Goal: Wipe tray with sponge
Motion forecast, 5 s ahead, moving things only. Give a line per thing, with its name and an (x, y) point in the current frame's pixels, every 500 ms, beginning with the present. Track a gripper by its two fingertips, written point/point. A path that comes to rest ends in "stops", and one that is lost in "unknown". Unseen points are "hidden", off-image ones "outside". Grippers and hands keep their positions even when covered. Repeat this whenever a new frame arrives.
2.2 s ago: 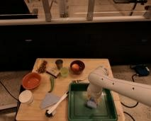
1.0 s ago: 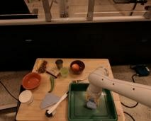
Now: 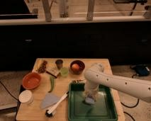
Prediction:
blue sponge: (90, 100) (86, 106) (91, 109) (96, 106) (91, 105) (86, 108) (92, 110) (101, 107) (93, 103) (90, 106) (88, 111)
robot's right gripper: (90, 99)/(89, 98) (84, 103)/(83, 103) (89, 109)/(88, 109) (98, 105)/(96, 104) (91, 102)/(90, 102) (83, 109)/(82, 109) (92, 110)/(90, 110) (101, 106)/(100, 105) (92, 102)/(91, 102) (82, 104)/(81, 104) (87, 111)/(86, 111)

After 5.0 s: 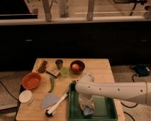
blue sponge: (88, 111) (94, 107) (90, 102) (86, 105) (92, 106) (95, 104) (91, 101) (90, 101) stops
robot's right gripper: (87, 111)/(86, 111) (94, 107)/(92, 107) (89, 99)/(88, 99) (84, 104)/(83, 104) (92, 109)/(90, 109) (95, 102)/(94, 102) (88, 101)/(87, 101) stops

